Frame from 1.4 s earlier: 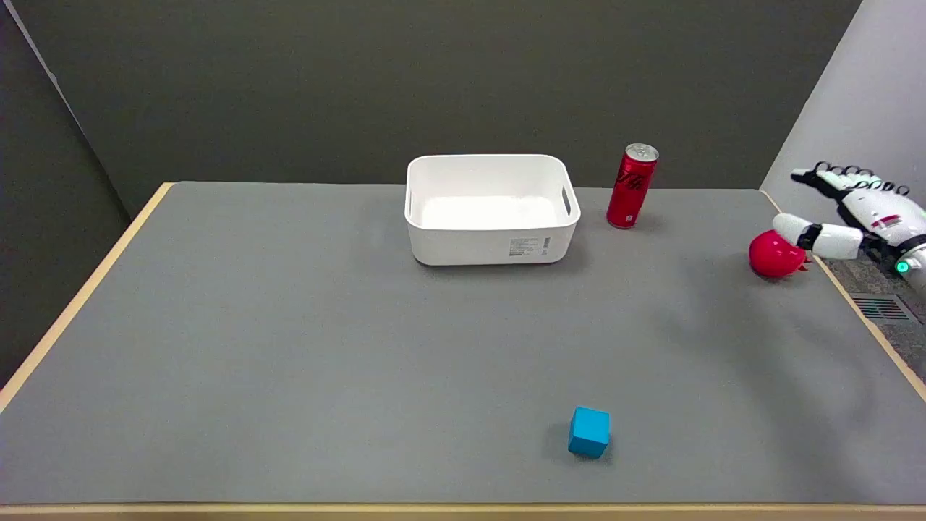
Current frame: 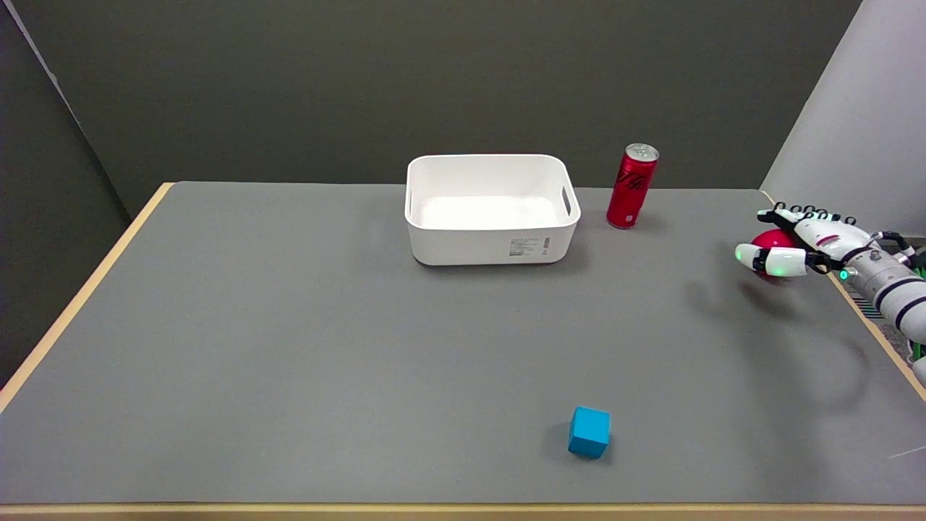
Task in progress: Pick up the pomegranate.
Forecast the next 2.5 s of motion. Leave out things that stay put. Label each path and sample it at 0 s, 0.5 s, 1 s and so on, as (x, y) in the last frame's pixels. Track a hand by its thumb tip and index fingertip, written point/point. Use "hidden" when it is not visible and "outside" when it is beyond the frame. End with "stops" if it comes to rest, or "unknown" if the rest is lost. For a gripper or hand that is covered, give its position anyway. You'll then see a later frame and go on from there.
red pomegranate: (777, 255) (775, 254) (772, 255) (759, 238) (726, 181) (652, 129)
white robot hand: (738, 253)/(758, 216) (748, 266)/(760, 223) (752, 272)/(757, 228) (737, 257)/(751, 209) (700, 207)/(722, 146) (626, 166)/(644, 89)

